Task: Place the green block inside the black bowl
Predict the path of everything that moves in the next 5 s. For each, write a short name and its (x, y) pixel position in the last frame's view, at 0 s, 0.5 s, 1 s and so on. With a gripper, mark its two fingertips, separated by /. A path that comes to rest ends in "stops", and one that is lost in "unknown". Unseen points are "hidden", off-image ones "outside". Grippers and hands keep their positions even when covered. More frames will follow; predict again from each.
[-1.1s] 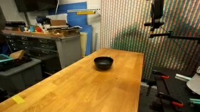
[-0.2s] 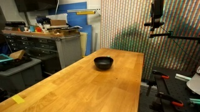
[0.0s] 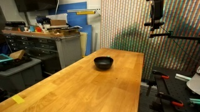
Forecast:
gripper: (153, 26)/(155, 29) (147, 25)/(150, 29) (136, 30)/(139, 32) (128, 37)/(131, 40) (122, 44)/(125, 48) (119, 47)/(121, 51) (115, 50)/(116, 54) (111, 51)/(112, 56) (109, 52)/(109, 56) (108, 54)/(109, 58) (109, 55)/(110, 59)

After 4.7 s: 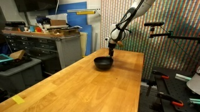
green block: (108, 57) (108, 57) (108, 57) (110, 56) (108, 52) (106, 47) (102, 46) (100, 50) (102, 57) (104, 62) (106, 63)
gripper: (109, 55)/(110, 59) (108, 54)/(109, 58) (108, 56)/(108, 58) (109, 56)/(110, 58) (110, 52)/(111, 53) (106, 46)/(107, 47) (101, 44)/(102, 45) (99, 52)/(100, 53) (101, 59)/(102, 62) (103, 60)/(103, 63) (104, 60)/(105, 64)

